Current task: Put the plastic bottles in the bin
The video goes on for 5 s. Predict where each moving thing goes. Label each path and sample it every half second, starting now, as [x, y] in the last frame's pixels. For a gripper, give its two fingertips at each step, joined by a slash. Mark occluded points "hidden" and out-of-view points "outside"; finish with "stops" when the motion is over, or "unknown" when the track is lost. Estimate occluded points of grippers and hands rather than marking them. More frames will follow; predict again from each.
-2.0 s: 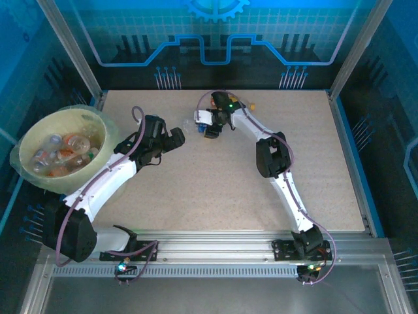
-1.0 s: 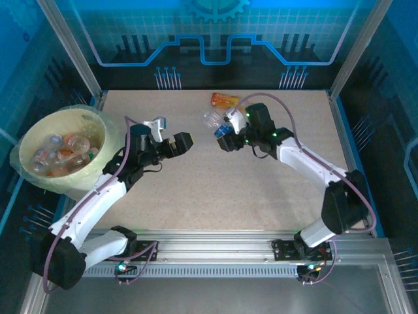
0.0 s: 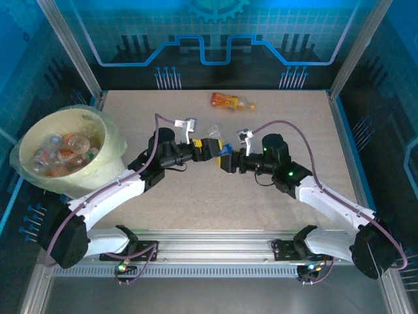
clear bottle with blue label: [221, 145] [214, 147] [191, 143] [133, 128] hidden hidden hidden hidden hidden [53, 156] [53, 156]
robot's left gripper: [208, 143]/[222, 143] [217, 137]/[223, 137] [185, 129]/[197, 128] [118, 112]/[136, 111] [59, 96]/[81, 90] [19, 125]/[38, 116] [29, 142]/[58, 128] [59, 119]/[89, 107] [112, 109]/[137, 99] [136, 118]/[155, 109] [135, 123]/[154, 117]
robot's right gripper: [217, 159]/[224, 156] [211, 163]/[219, 158] [222, 157]/[239, 146] [247, 144]/[269, 141] [249, 143]/[271, 143] [246, 142]/[266, 142] [246, 139]/[266, 139] [247, 139]/[267, 140] [244, 135]/[266, 134] [239, 117]/[258, 111] [241, 100]/[255, 90]

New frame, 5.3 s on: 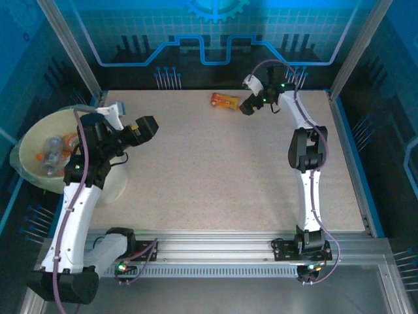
bottle with orange label: [232, 102] [228, 101] [225, 100] [226, 106] [231, 116] [236, 126] [231, 139] [222, 142] [218, 143] [197, 140] [141, 130]
robot's left gripper: [137, 127]/[156, 120] [141, 130]/[158, 121] [144, 130]/[161, 120] [146, 130]/[162, 120] [152, 137]/[166, 126] [179, 137]/[192, 129] [206, 143]/[219, 136] [223, 137]/[231, 133] [220, 135]/[228, 131] [196, 129]/[207, 126] [136, 107]/[154, 106]
robot's right gripper: [240, 108]/[252, 94] [237, 117]/[246, 104] [233, 111]/[240, 101] [235, 112]/[240, 106] [242, 119]/[249, 115] [243, 144]/[250, 141] [239, 159]/[245, 158] [227, 163]/[232, 162] [223, 166]/[236, 162] [233, 156]/[254, 148] [241, 151]/[264, 149]

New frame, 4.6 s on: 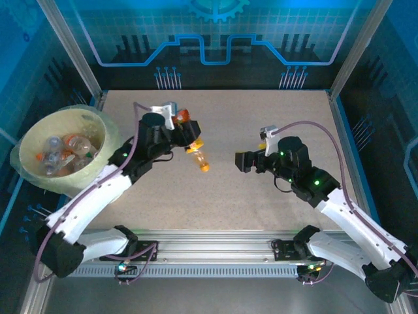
bottle with orange label: [192, 139] [129, 128] [65, 118] [76, 129] [83, 137] [83, 132] [80, 135] [69, 144] [66, 145] [63, 145] [62, 145]
robot's left gripper: [186, 127]/[198, 125] [117, 100]/[137, 99] [48, 101]/[71, 94] [54, 127]/[73, 118] [68, 138]/[86, 125] [56, 132]/[81, 113] [56, 128]/[78, 111] [38, 142]/[51, 128] [37, 146]/[50, 131] [26, 129]/[47, 105] [120, 112]/[139, 105]
robot's right gripper: [237, 153]/[259, 146] [242, 151]/[265, 149] [244, 151]/[268, 150] [246, 152]/[269, 151] [247, 153]/[270, 152] [247, 153]/[271, 153] [245, 155]/[268, 154] [242, 147]/[265, 146] [238, 145]/[261, 145] [242, 144]/[265, 144] [263, 143]/[289, 144]

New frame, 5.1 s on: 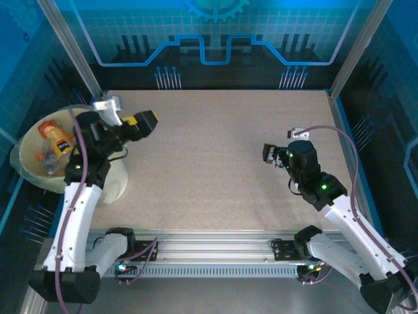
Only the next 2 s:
robot's left gripper: [137, 117]/[154, 112] [141, 149]/[161, 145] [137, 154]/[158, 152] [135, 151]/[156, 149] [132, 148]/[154, 145]
robot's right gripper: [270, 145]/[296, 147] [296, 164]/[320, 170] [285, 161]/[307, 166] [279, 147]/[301, 147] [269, 154]/[290, 150]

